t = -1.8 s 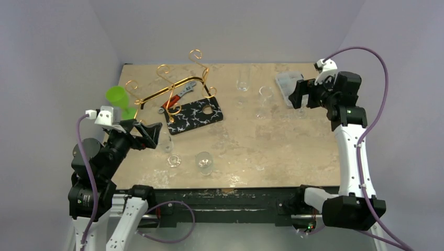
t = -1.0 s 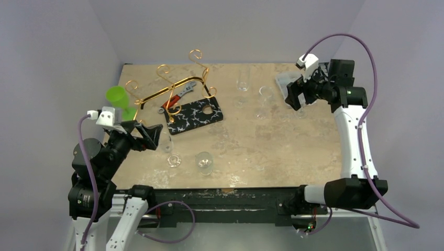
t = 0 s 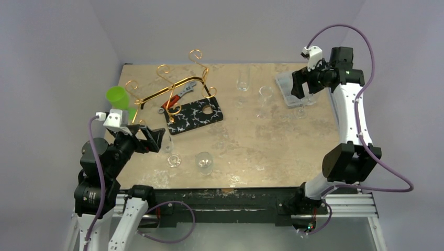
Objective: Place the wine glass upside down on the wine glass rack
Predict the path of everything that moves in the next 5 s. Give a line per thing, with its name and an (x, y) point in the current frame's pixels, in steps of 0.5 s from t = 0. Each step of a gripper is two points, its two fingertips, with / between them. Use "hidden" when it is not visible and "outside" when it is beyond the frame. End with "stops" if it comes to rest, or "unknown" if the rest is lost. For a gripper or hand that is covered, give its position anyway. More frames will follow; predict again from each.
clear wine glass: (306, 103) (306, 103) (306, 103) (306, 103) (306, 103) (299, 113) (292, 122) (283, 124) (274, 122) (269, 119) (267, 114)
robot's left gripper: (142, 125)/(164, 128) (143, 125)/(164, 128) (143, 124)/(164, 128) (143, 125)/(164, 128) (144, 125)/(165, 129) (151, 125)/(170, 132) (160, 124)/(177, 133) (173, 126)/(186, 134) (187, 129)/(200, 136) (188, 127)/(202, 132) (189, 125)/(204, 128)
robot's right gripper: (292, 92)/(309, 84) (298, 90)/(309, 86) (301, 93)/(308, 90) (303, 92)/(306, 91) (304, 92)/(304, 92) (302, 103)/(302, 103) (294, 112)/(294, 112) (275, 123)/(275, 123) (273, 117)/(273, 117) (272, 110)/(272, 110) (270, 105)/(270, 105)

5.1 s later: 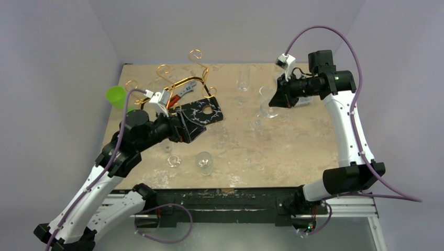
clear wine glass: (266, 113) (262, 106) (255, 101) (251, 100) (249, 101) (246, 104) (242, 109) (235, 121) (232, 127) (231, 131) (234, 136)
robot's left gripper: (190, 124)/(205, 127) (198, 122)/(214, 123) (205, 115)/(220, 112) (214, 115)/(224, 108) (223, 113)/(229, 108) (228, 109)/(228, 109) (219, 113)/(219, 113) (206, 119)/(206, 119) (203, 117)/(203, 117) (205, 115)/(205, 115) (211, 113)/(211, 113)
robot's right gripper: (269, 104)/(269, 104) (266, 97)/(266, 97) (262, 91)/(262, 91) (259, 88)/(259, 88) (259, 88)/(259, 88) (259, 88)/(259, 88) (259, 103)/(260, 97) (262, 117)/(265, 102) (265, 120)/(269, 106) stops

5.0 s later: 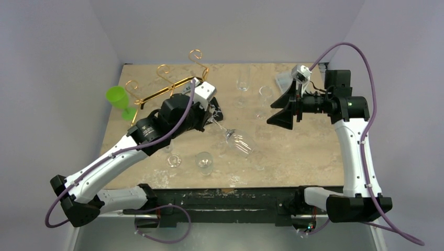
clear wine glass: (234, 137) (236, 137) (241, 137) (250, 137) (256, 138) (255, 143) (257, 140) (257, 130) (253, 120) (250, 114) (247, 115)
robot's left gripper: (211, 113)/(211, 113) (215, 109)/(215, 109) (232, 109)/(232, 109) (244, 109)/(244, 109) (246, 109)/(246, 109) (232, 106)/(247, 121) (204, 111)/(222, 123) (209, 120)/(218, 124) (226, 118)/(229, 116) (234, 117)/(234, 114) (239, 116)/(239, 114)
robot's right gripper: (267, 120)/(271, 107) (267, 119)/(269, 106) (261, 120)/(262, 108) (247, 125)/(247, 117) (241, 125)/(241, 124) (242, 130)/(242, 130) (244, 131)/(244, 131) (246, 126)/(246, 125) (244, 121)/(244, 121) stops

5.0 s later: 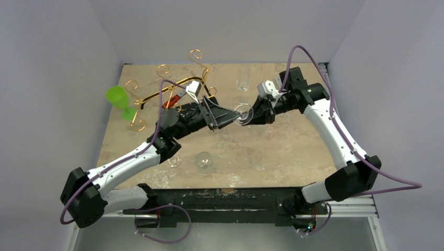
clear wine glass: (246, 115) (244, 116) (238, 121) (224, 125) (218, 121) (217, 108) (208, 86) (181, 62) (149, 47) (136, 45) (139, 54)
robot's left gripper: (239, 116)/(240, 114) (241, 116)/(241, 116) (234, 121)/(234, 121) (220, 126)/(220, 126) (211, 121)/(211, 121) (212, 108)/(213, 108) (201, 87)/(201, 87) (177, 55)/(177, 55) (142, 47)/(142, 47) (130, 44)/(130, 44) (133, 50)/(133, 50)
robot's right gripper: (241, 123)/(241, 122) (242, 125)/(241, 122) (247, 134)/(242, 115) (265, 125)/(267, 107) (266, 130)/(270, 115) (265, 136)/(268, 121) (265, 136)/(268, 120) (265, 136)/(268, 121) (265, 137)/(268, 123) stops

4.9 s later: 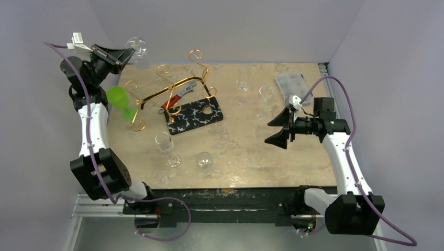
clear wine glass: (139, 53) (143, 61) (147, 71) (148, 74) (146, 78) (144, 82) (138, 85) (132, 85) (129, 83) stops
robot's left gripper: (132, 50)/(132, 50) (138, 61)/(138, 61) (142, 71)/(142, 71) (143, 75)/(143, 74) (141, 79)/(141, 79) (139, 83)/(139, 83) (133, 88)/(133, 88) (128, 86)/(128, 86) (124, 85)/(124, 85) (126, 79)/(126, 79) (129, 81)/(129, 81)

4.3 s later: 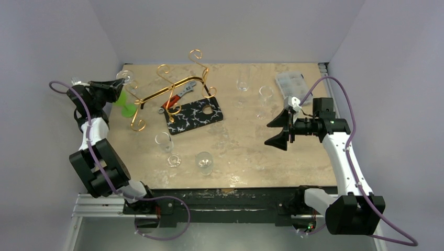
robot's left gripper: (123, 80)/(123, 80) (128, 80)/(128, 80) (130, 83)/(130, 83) (132, 86)/(131, 83) (132, 89)/(132, 83) (130, 92)/(131, 83) (126, 98)/(130, 89) (115, 94)/(121, 82) (107, 102)/(112, 88) (111, 104)/(116, 92) (111, 106)/(115, 96)
robot's right gripper: (264, 142)/(266, 127) (264, 142)/(266, 127) (264, 142)/(266, 127) (264, 142)/(266, 127) (264, 143)/(266, 127) (264, 143)/(265, 128) (264, 143)/(266, 128) (264, 144)/(265, 128) (261, 146)/(261, 130) stops

